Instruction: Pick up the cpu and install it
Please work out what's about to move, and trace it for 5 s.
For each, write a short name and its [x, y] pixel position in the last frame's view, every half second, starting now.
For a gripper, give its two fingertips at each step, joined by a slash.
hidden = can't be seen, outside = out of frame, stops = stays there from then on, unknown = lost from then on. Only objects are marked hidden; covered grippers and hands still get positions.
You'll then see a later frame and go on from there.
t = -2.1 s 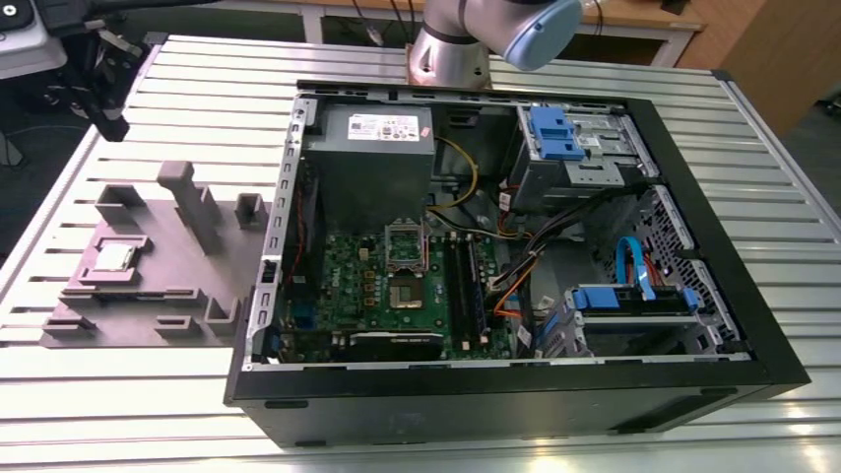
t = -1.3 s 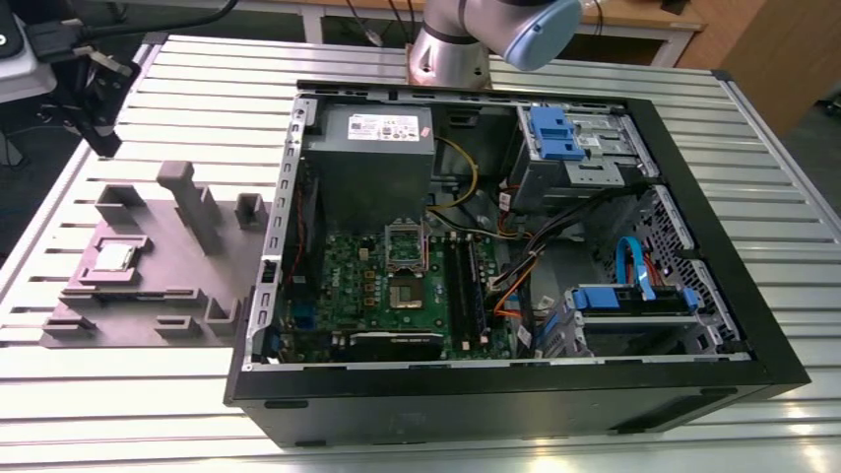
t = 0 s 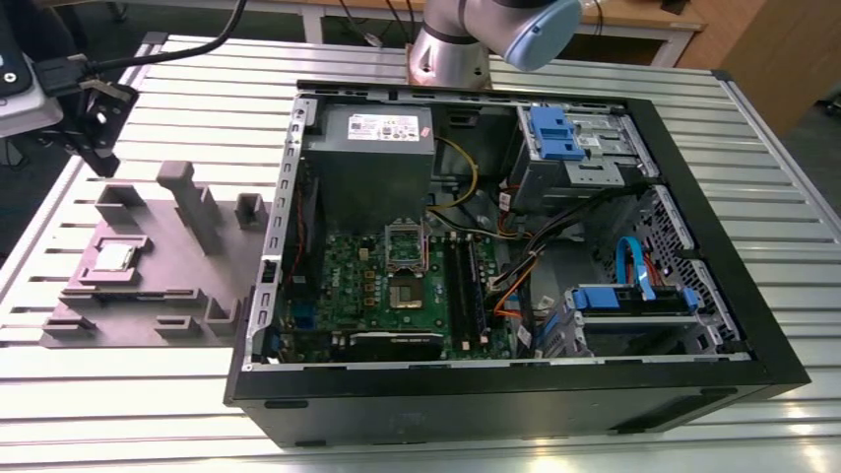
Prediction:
gripper: [113, 182]/[113, 182] [109, 188]/[109, 188] [106, 194]/[106, 194] [106, 198]/[106, 198] [106, 204]/[106, 204] [104, 210]/[104, 210] [103, 216]/[103, 216] [104, 222]/[103, 222] [104, 229]/[104, 229] [104, 234]/[104, 234] [103, 238]/[103, 238]

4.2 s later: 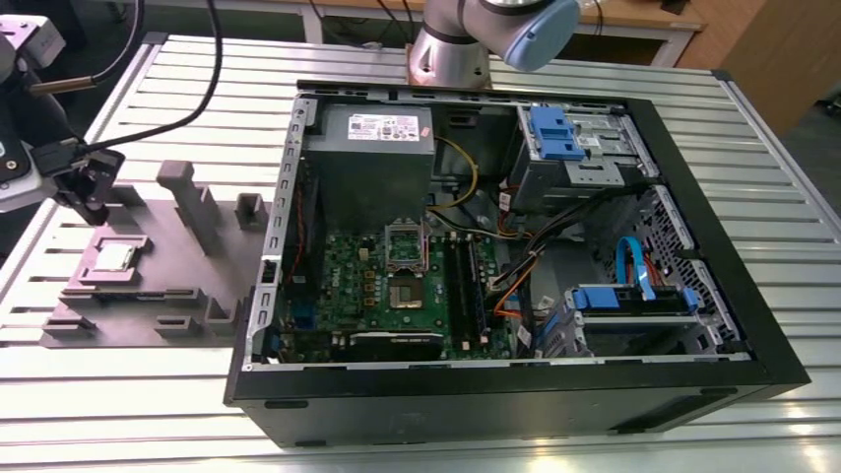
gripper: [105, 231]/[104, 231] [104, 236]/[103, 236] [103, 239]/[103, 239] [103, 243]/[103, 243] [105, 247]/[105, 247] [107, 250]/[106, 250] [107, 251]/[107, 251] [108, 252]/[108, 252] [108, 252]/[108, 252] [111, 255]/[111, 255] [114, 258]/[114, 258]

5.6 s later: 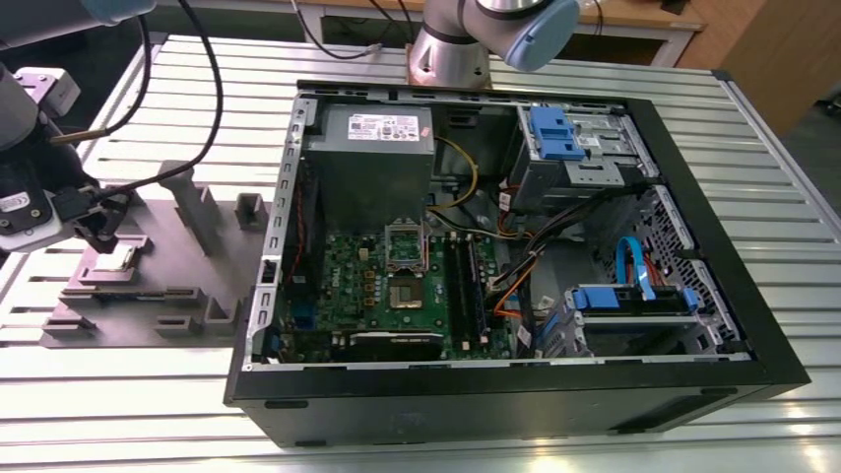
gripper: [115, 259]/[114, 259] [115, 259]/[115, 259] [121, 259]/[109, 260] [128, 259]/[100, 259] [135, 258]/[91, 258] [138, 258]/[88, 258] [139, 260]/[90, 260] [139, 260]/[90, 261] stops

